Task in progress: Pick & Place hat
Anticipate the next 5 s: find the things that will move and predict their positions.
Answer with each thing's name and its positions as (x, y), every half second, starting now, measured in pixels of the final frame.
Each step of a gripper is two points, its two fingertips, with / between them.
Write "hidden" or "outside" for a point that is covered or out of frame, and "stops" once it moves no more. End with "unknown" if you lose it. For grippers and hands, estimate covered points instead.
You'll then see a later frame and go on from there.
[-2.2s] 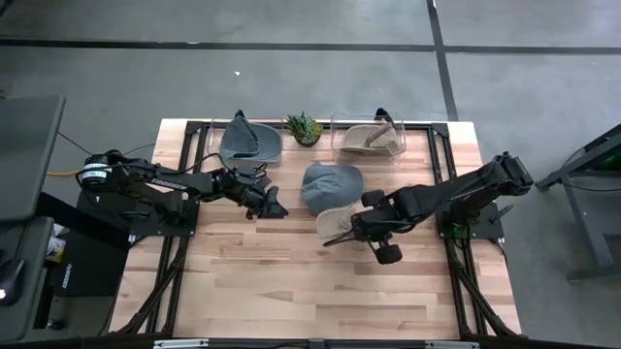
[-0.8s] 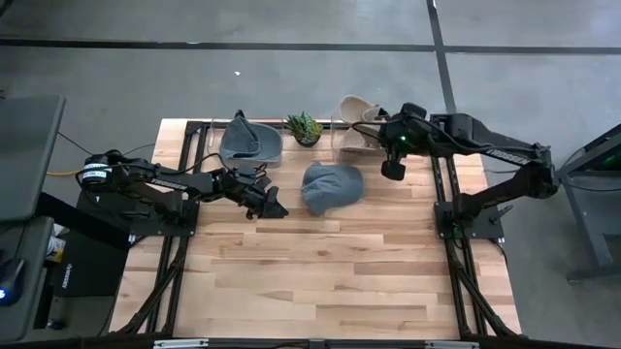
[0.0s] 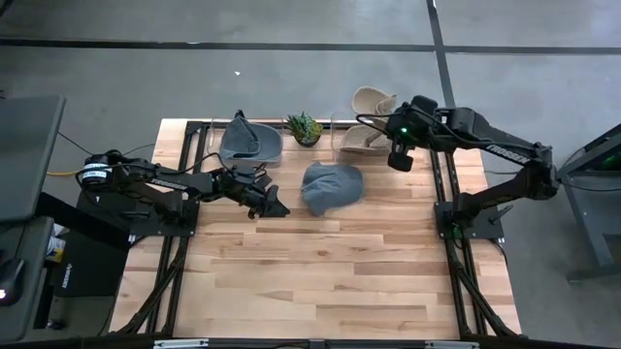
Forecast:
beige baseball cap: (375, 107) (368, 99) (364, 101) (364, 105) (365, 110) (365, 117) (366, 124) (367, 128) stops
robot's right gripper: (394, 133)/(395, 133) (391, 116)/(391, 115) (386, 112)/(386, 112) (387, 110)/(387, 110) (385, 116)/(385, 115) (381, 117)/(381, 116) (378, 129)/(378, 129) (374, 130)/(374, 130) (373, 133)/(373, 133) (375, 134)/(375, 134) (376, 138)/(376, 138)

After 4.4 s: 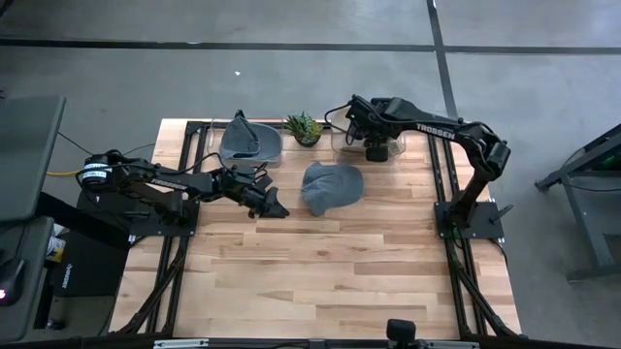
robot's right gripper: (375, 134)/(375, 133) (375, 137)/(375, 137) (374, 137)/(374, 137) (372, 134)/(372, 134) (381, 139)/(380, 134) (377, 146)/(378, 138) (378, 145)/(380, 133) (377, 148)/(379, 136) (379, 159)/(379, 148) (384, 156)/(386, 145) (383, 149)/(384, 142)

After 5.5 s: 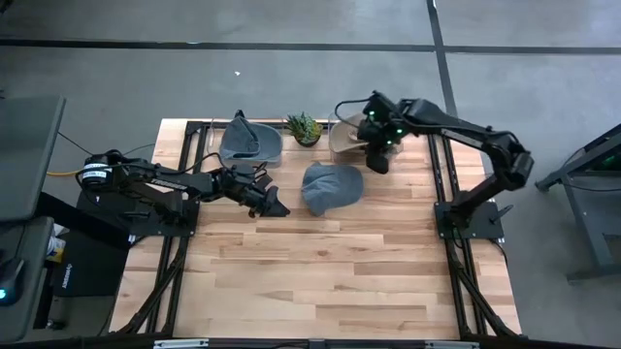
robot's right gripper: (365, 153)/(365, 153) (356, 144)/(356, 144) (364, 151)/(364, 151) (358, 129)/(358, 129) (366, 128)/(366, 128) (372, 139)/(373, 139) (369, 127)/(369, 127) (352, 132)/(352, 132) (350, 142)/(350, 142) (354, 142)/(354, 142) (350, 128)/(350, 128)

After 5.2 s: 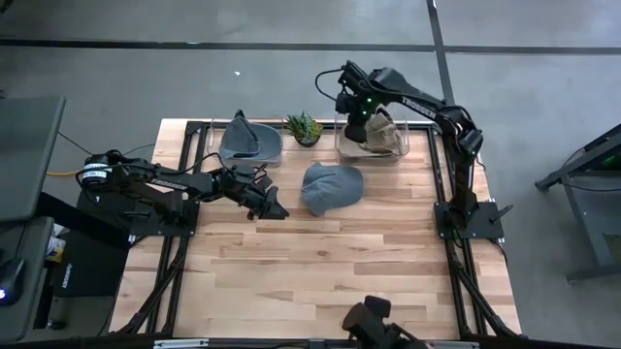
robot's left gripper: (285, 218)/(289, 216) (286, 216)/(290, 214) (287, 210)/(291, 208) (287, 203)/(292, 200) (298, 200)/(310, 190) (307, 198)/(320, 186) (312, 194)/(324, 181) (316, 194)/(326, 182) (313, 195)/(323, 183) (315, 198)/(325, 185) (319, 195)/(325, 186)
robot's right gripper: (349, 126)/(349, 126) (354, 136)/(354, 136) (360, 169)/(360, 169) (365, 189)/(365, 189) (366, 195)/(366, 195) stops

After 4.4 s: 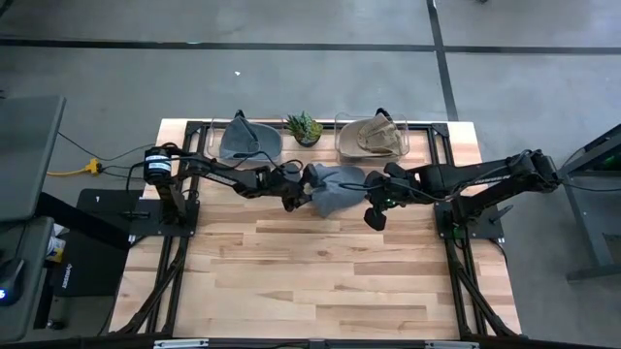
blue baseball cap: (336, 188) (337, 188) (340, 188) (336, 189) (325, 187) (321, 176) (322, 165) (325, 144) (321, 130) stops
robot's left gripper: (315, 197)/(325, 184) (318, 195)/(325, 185) (322, 190)/(322, 190) (327, 185)/(327, 185) (327, 177)/(327, 177) (332, 177)/(332, 177) (330, 157)/(330, 157) (327, 129)/(327, 129) (322, 114)/(322, 114) stops
robot's right gripper: (365, 198)/(365, 198) (365, 198)/(365, 198) (365, 199)/(365, 199) (369, 197)/(369, 197) (372, 201)/(372, 201) (366, 191)/(367, 188) (369, 180)/(373, 172) (365, 157)/(370, 147) (367, 145)/(364, 141) (365, 143)/(361, 140) (357, 143)/(351, 141)

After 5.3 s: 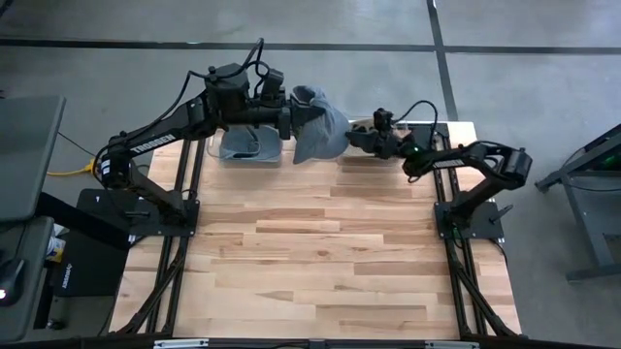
blue baseball cap: (320, 125) (324, 123) (325, 122) (327, 121) (329, 118) (334, 112) (345, 111) (350, 122) (350, 136) (352, 143) (354, 148)
robot's left gripper: (323, 109)/(323, 109) (323, 110)/(323, 110) (320, 114)/(320, 114) (319, 113)/(319, 113) (317, 110)/(322, 113) (290, 95)/(298, 97) (279, 106)/(289, 105) (281, 114)/(291, 111) (292, 126)/(302, 121) (306, 141)/(316, 134) (312, 139)/(320, 131)
robot's right gripper: (347, 135)/(340, 132) (339, 135)/(330, 131) (335, 136)/(335, 136) (337, 137)/(336, 137) (339, 133)/(338, 133) (343, 124)/(343, 124) (357, 123)/(357, 123) (364, 132)/(364, 132) (364, 137)/(364, 137) (368, 145)/(368, 144) (371, 153)/(371, 152)

